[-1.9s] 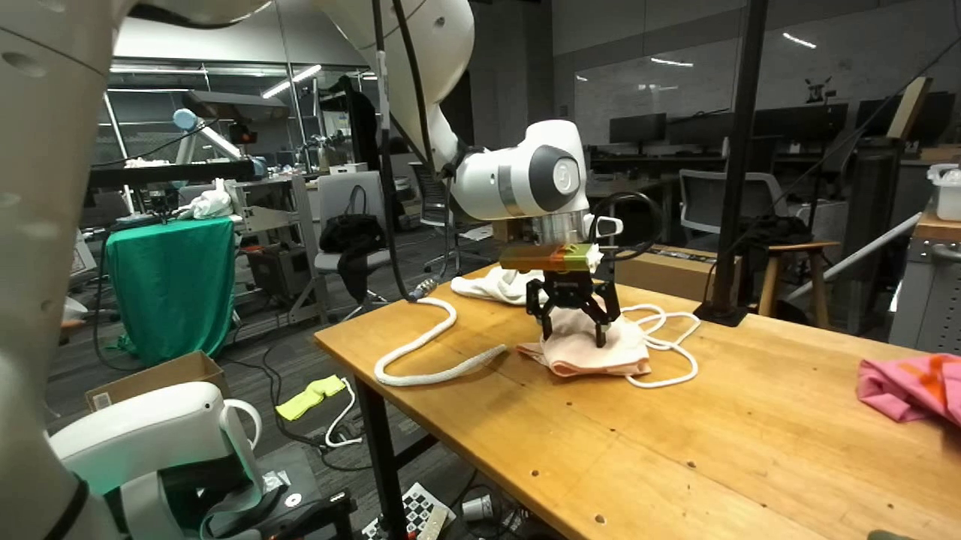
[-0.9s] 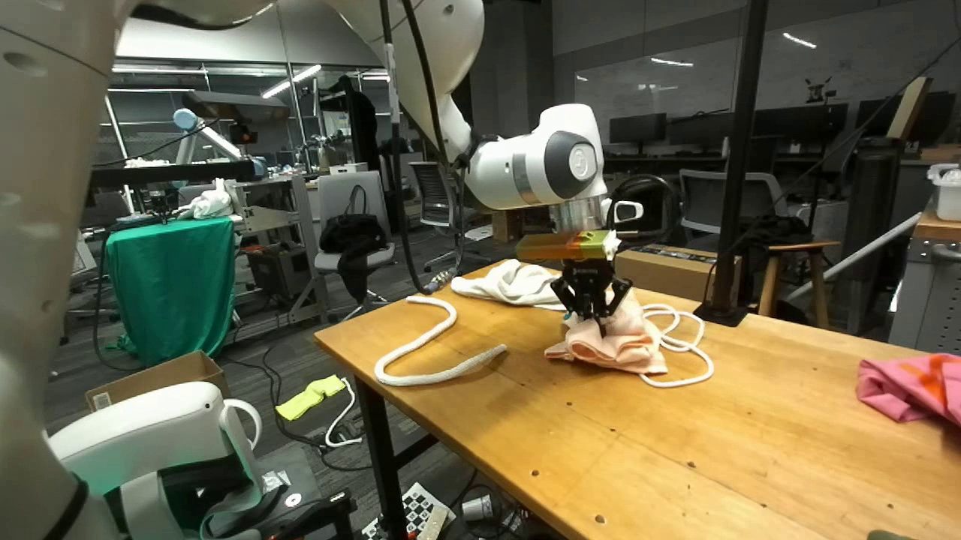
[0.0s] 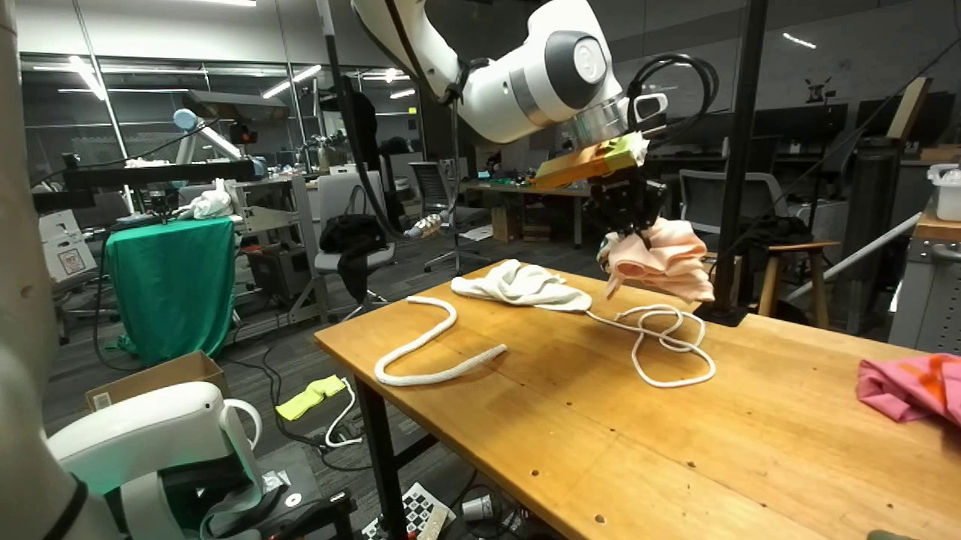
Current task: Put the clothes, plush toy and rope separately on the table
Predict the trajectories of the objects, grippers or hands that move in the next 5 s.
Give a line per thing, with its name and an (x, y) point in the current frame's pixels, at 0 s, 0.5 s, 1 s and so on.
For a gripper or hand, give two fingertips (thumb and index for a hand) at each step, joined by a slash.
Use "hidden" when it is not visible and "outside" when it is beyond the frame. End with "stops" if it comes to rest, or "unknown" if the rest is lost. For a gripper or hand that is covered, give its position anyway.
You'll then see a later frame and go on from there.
peach garment: (656, 260) (658, 268) (646, 320) (623, 411) (624, 441) (630, 449) stops
human hand: outside outside outside outside outside outside outside (66, 283)/(97, 287) (99, 300)/(139, 300) (115, 310)/(151, 310) (117, 327)/(158, 328)
gripper: (647, 249)/(640, 250) (649, 249)/(640, 251) (637, 293)/(626, 293) (615, 382)/(604, 381) (608, 445)/(598, 443) (645, 440)/(605, 435) (697, 325)/(615, 333) (662, 279)/(598, 283) (651, 291)/(596, 292) (652, 295)/(602, 296) (664, 303)/(614, 304)

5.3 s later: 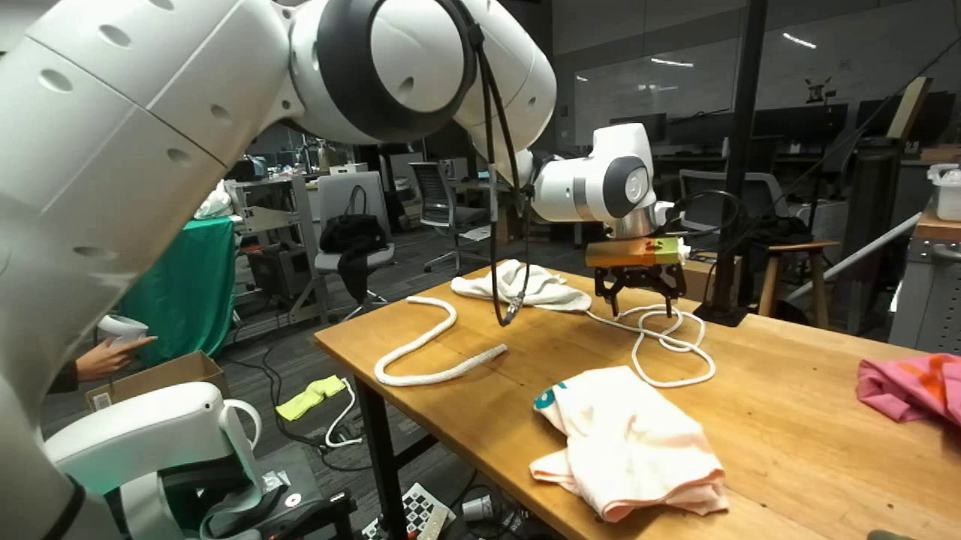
thin white rope: (664, 339) (664, 339) (664, 339) (682, 344) (700, 349) (707, 351) (707, 351) (707, 332) (707, 299) (703, 256) (695, 206)
human hand: (114, 337)/(158, 337) (108, 353)/(150, 354) (87, 376)/(131, 382) (72, 393)/(115, 396) (57, 409)/(99, 410) outside outside outside outside outside outside
gripper: (668, 315)/(619, 314) (676, 327)/(626, 325) (693, 334)/(641, 329) (727, 348)/(671, 338) (779, 367)/(714, 352) (762, 366)/(727, 356) (731, 358)/(727, 357) (722, 320)/(718, 319) (730, 241)/(724, 241) (737, 188)/(731, 189) (738, 123)/(732, 124)

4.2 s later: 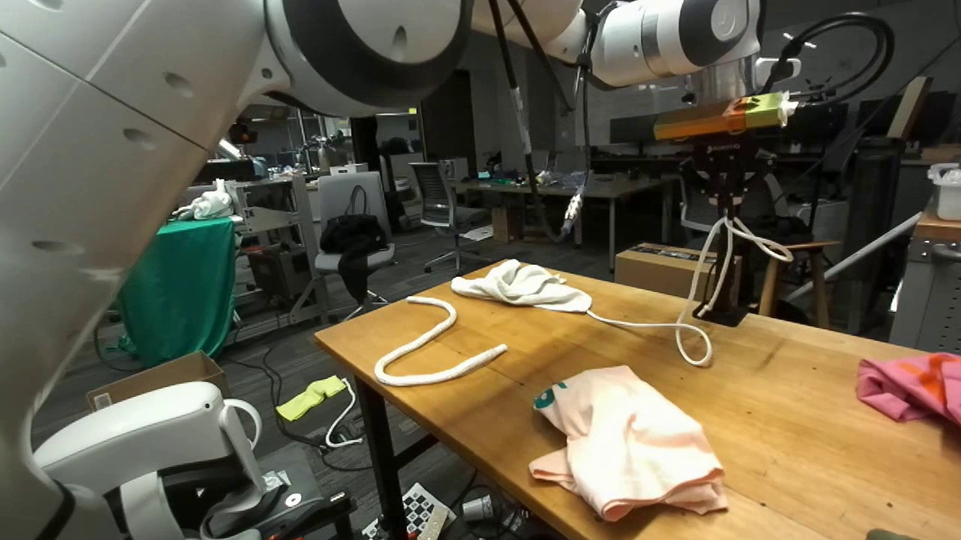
thin white rope: (707, 287) (700, 236) (693, 185) (679, 152) (655, 152) (630, 153) (615, 156) (607, 162) (600, 167) (624, 165) (666, 177)
gripper: (734, 219)/(728, 219) (738, 163)/(732, 164) (737, 93)/(731, 94) (695, 55)/(688, 56) (639, 39)/(632, 40) (630, 11)/(623, 12) (615, 30)/(609, 31) (593, 48)/(588, 48) (601, 48)/(596, 48) (642, 49)/(636, 49) (683, 69)/(677, 70)

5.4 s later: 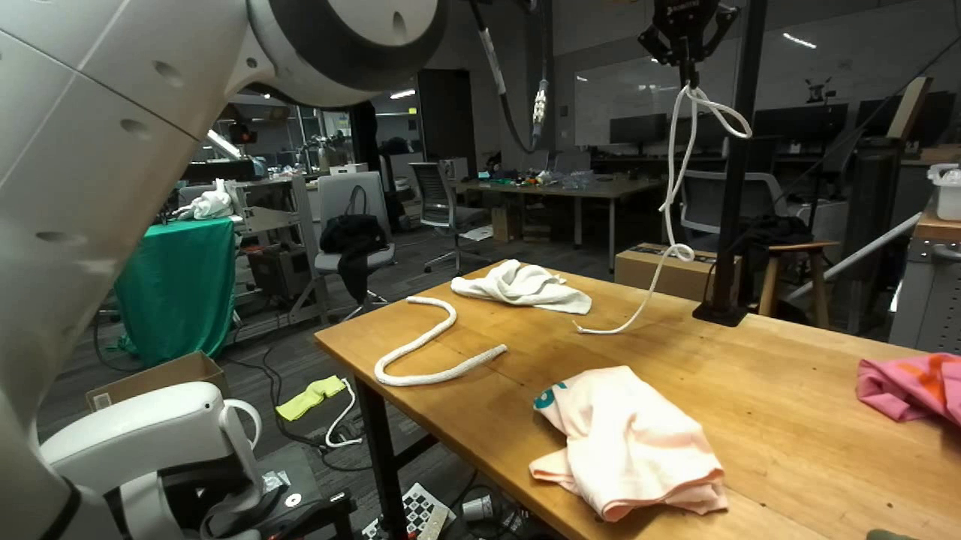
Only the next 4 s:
thin white rope: (683, 189) (680, 219) (676, 249) (672, 279) (666, 309) (661, 336) stops
gripper: (698, 86)/(693, 87) (700, 119)/(694, 120) (692, 162)/(686, 162) (686, 198)/(679, 198) (686, 220)/(680, 220) (689, 237)/(657, 236) (688, 221)/(626, 222) (642, 170)/(569, 168) (570, 145)/(494, 138)

